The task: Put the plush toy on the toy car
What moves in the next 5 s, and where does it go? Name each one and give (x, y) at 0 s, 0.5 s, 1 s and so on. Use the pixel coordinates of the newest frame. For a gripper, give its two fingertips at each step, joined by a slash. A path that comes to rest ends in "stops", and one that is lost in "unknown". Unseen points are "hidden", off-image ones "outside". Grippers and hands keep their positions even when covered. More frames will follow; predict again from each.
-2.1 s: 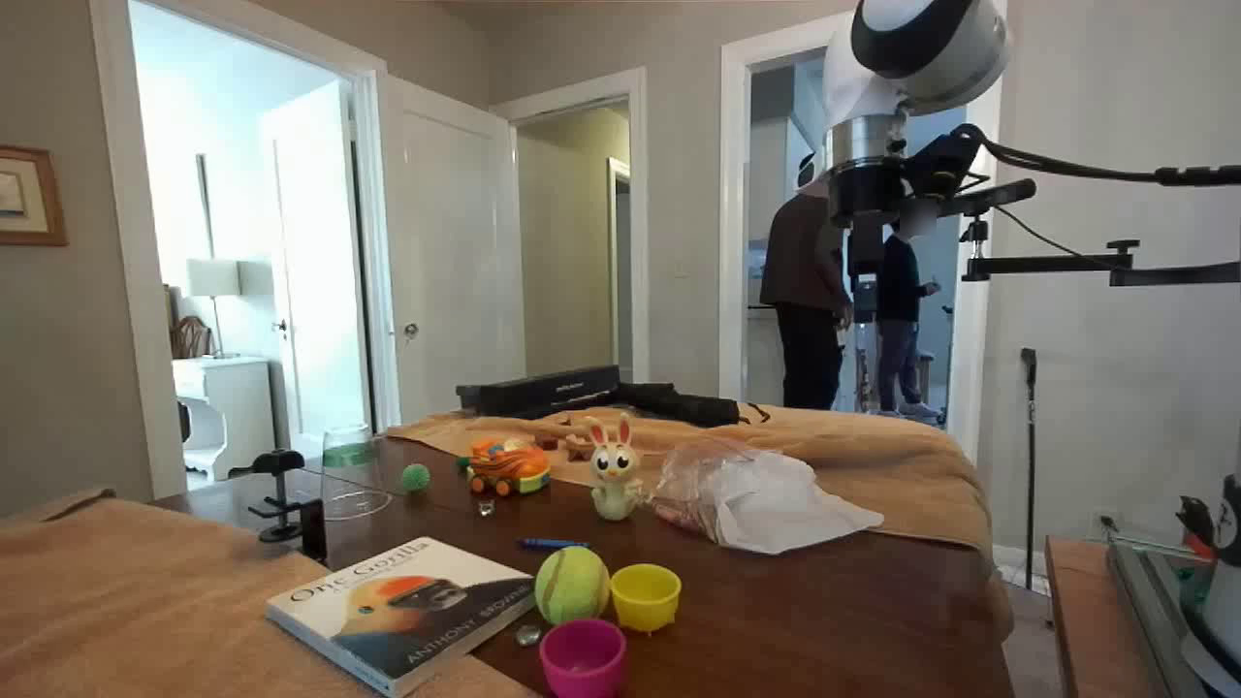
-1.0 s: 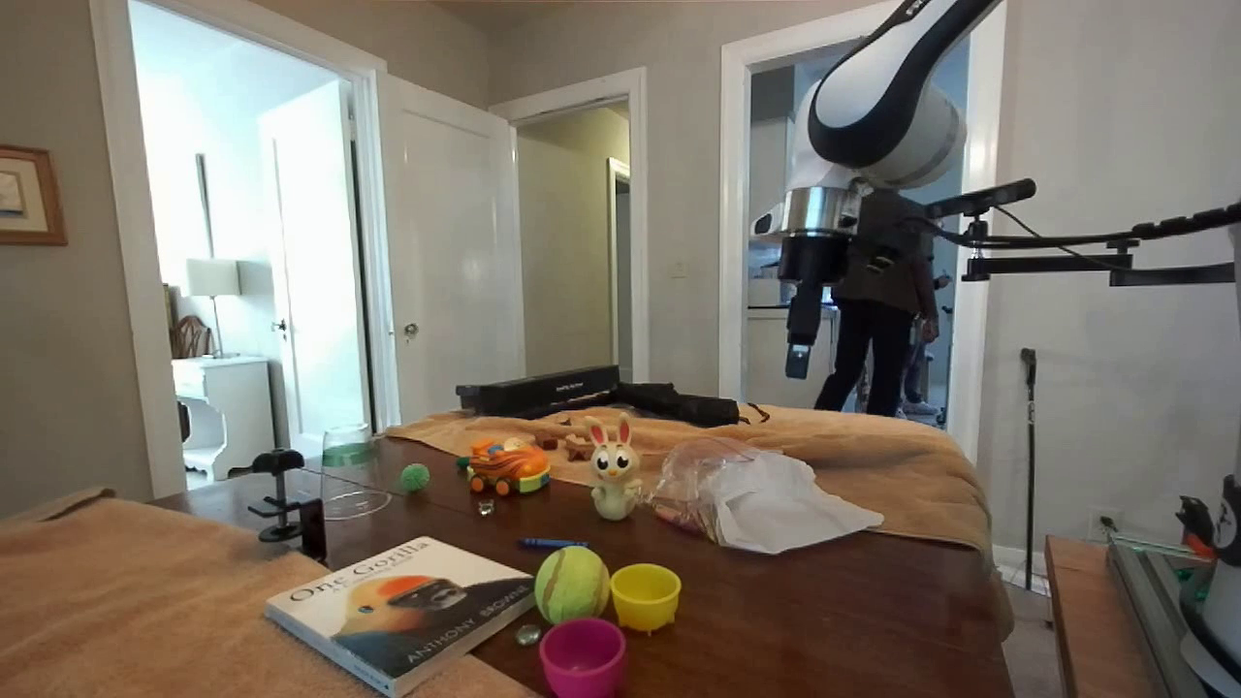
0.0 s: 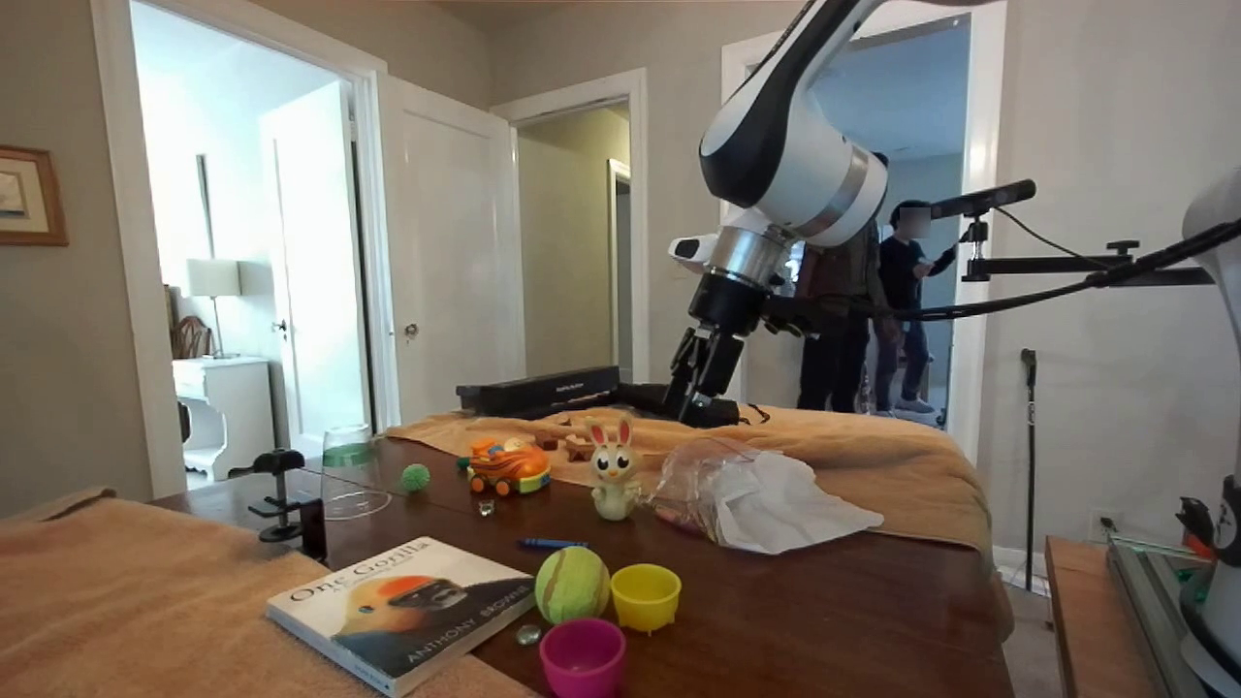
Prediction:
white plush bunny: (615, 475) (615, 475) (615, 475) (615, 475) (615, 475) (615, 475) (609, 474) (593, 445) (581, 390) (579, 324) (564, 299)
gripper: (670, 408)/(687, 424) (635, 410)/(651, 429) (631, 418)/(647, 438) (630, 421)/(646, 441) (627, 426)/(643, 448) (616, 441)/(630, 464) (609, 466)/(617, 480) (596, 452)/(601, 460) (582, 394)/(586, 397) (581, 328)/(586, 329) (568, 305)/(574, 306)

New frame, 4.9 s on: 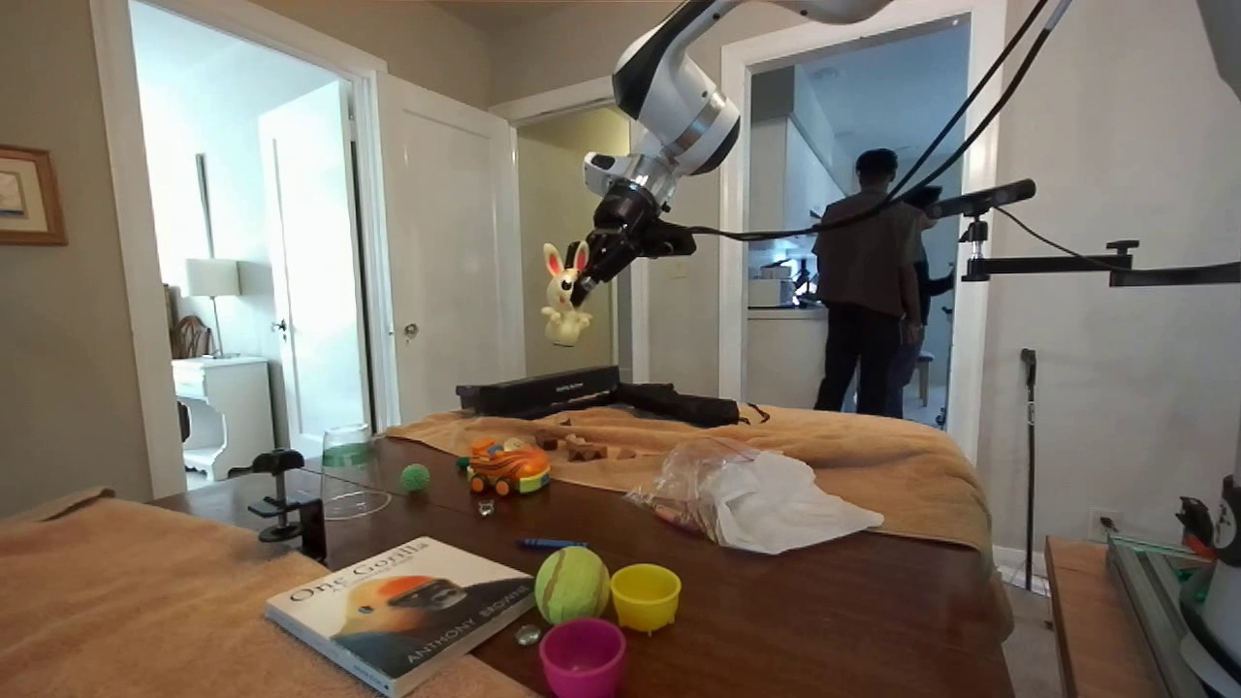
white plush bunny: (564, 299) (561, 300) (564, 301) (547, 320) (529, 328) (521, 346) (524, 364) (519, 377) (514, 382) (508, 394) (503, 404)
gripper: (569, 305)/(575, 305) (565, 308)/(570, 308) (568, 305)/(576, 304) (547, 328)/(555, 328) (527, 335)/(534, 335) (521, 350)/(528, 350) (525, 369)/(534, 369) (520, 383)/(529, 383) (515, 387)/(524, 388) (505, 395)/(514, 396) (503, 406)/(512, 408)

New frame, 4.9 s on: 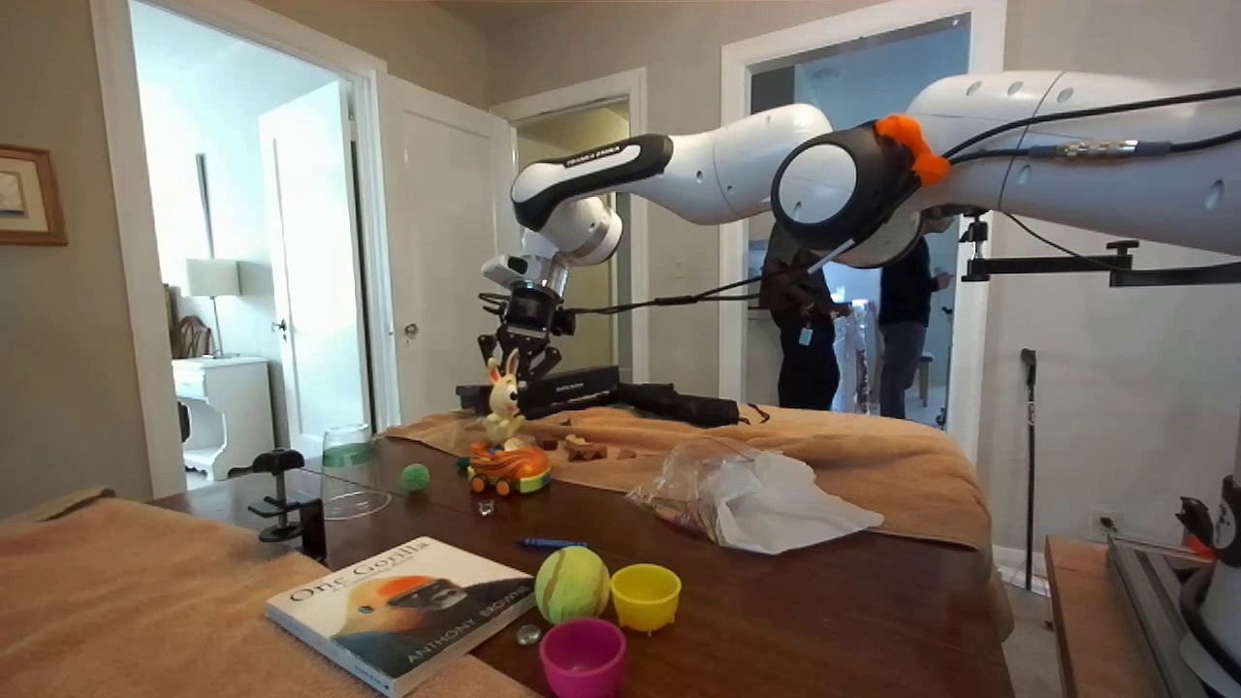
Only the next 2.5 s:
white plush bunny: (504, 403) (499, 408) (487, 425) (455, 448) (423, 472) (397, 491)
gripper: (504, 404)/(513, 406) (500, 409)/(509, 411) (490, 406)/(519, 411) (479, 363)/(534, 375) (492, 328)/(550, 333) (484, 316)/(549, 314)

